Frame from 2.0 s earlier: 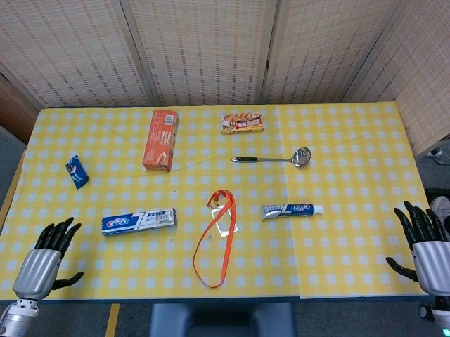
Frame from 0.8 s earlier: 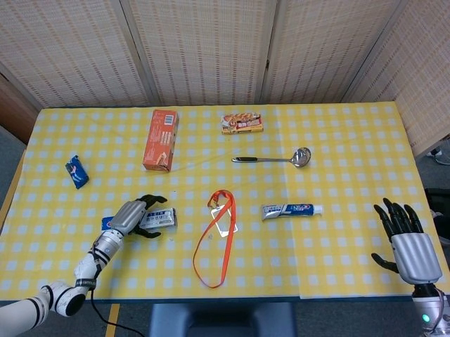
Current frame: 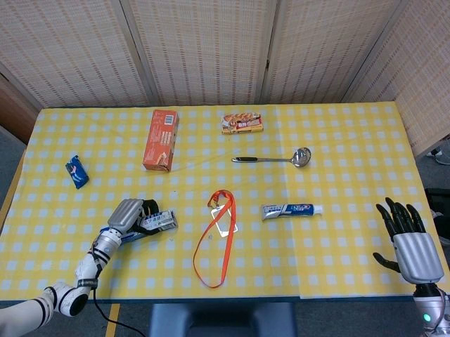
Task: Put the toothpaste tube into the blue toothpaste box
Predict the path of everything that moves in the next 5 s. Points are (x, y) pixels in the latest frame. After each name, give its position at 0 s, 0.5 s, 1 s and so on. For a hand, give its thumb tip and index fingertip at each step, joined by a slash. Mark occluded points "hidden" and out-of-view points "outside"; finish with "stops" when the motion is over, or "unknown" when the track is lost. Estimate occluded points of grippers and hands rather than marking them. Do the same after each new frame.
blue toothpaste box: (139, 228) (142, 232) (146, 232) (141, 232) (139, 232) (136, 231) (135, 229) (136, 228) (141, 229) (151, 231) (157, 230)
toothpaste tube: (291, 211) (291, 211) (291, 211) (291, 211) (291, 211) (292, 211) (295, 208) (283, 201) (260, 196) (237, 199) (219, 197)
left robot hand: (158, 230)/(157, 212) (164, 237)/(162, 217) (164, 239)/(162, 218) (157, 237)/(156, 216) (155, 238)/(154, 218) (152, 237)/(150, 216) (150, 236)/(149, 215) (151, 235)/(150, 214) (156, 234)/(155, 213) (166, 234)/(163, 213) (173, 232)/(169, 210)
right robot hand: (373, 253)/(376, 204) (352, 246)/(345, 199) (308, 225)/(300, 201) (289, 217)/(281, 199) (285, 220)/(276, 201) (280, 220)/(271, 205) (283, 217)/(274, 202) (279, 210)/(274, 192) (264, 203)/(269, 182) (242, 202)/(250, 177) (221, 199)/(231, 173)

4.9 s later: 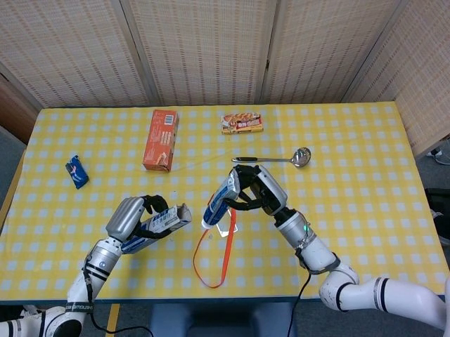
blue toothpaste box: (155, 229) (164, 233) (170, 237) (172, 239) (173, 234) (172, 228) (168, 224) (166, 221) (166, 219) (170, 216) (156, 211)
toothpaste tube: (221, 198) (211, 195) (205, 196) (207, 192) (205, 191) (209, 188) (217, 185) (215, 189) (195, 201) hidden hidden
left robot hand: (171, 231)/(167, 209) (180, 236)/(177, 214) (187, 240)/(184, 217) (187, 242)/(185, 218) (189, 236)/(185, 213) (188, 230)/(183, 207) (183, 224)/(178, 201) (180, 221)/(174, 198) (180, 220)/(174, 197) (179, 218)/(170, 193) (165, 213)/(155, 190)
right robot hand: (224, 199)/(233, 174) (211, 196)/(222, 169) (203, 194)/(213, 168) (204, 189)/(214, 164) (203, 188)/(213, 164) (210, 186)/(220, 162) (224, 184)/(229, 163) (224, 190)/(224, 174) (205, 204)/(207, 185) (207, 207)/(198, 186) (232, 202)/(220, 176)

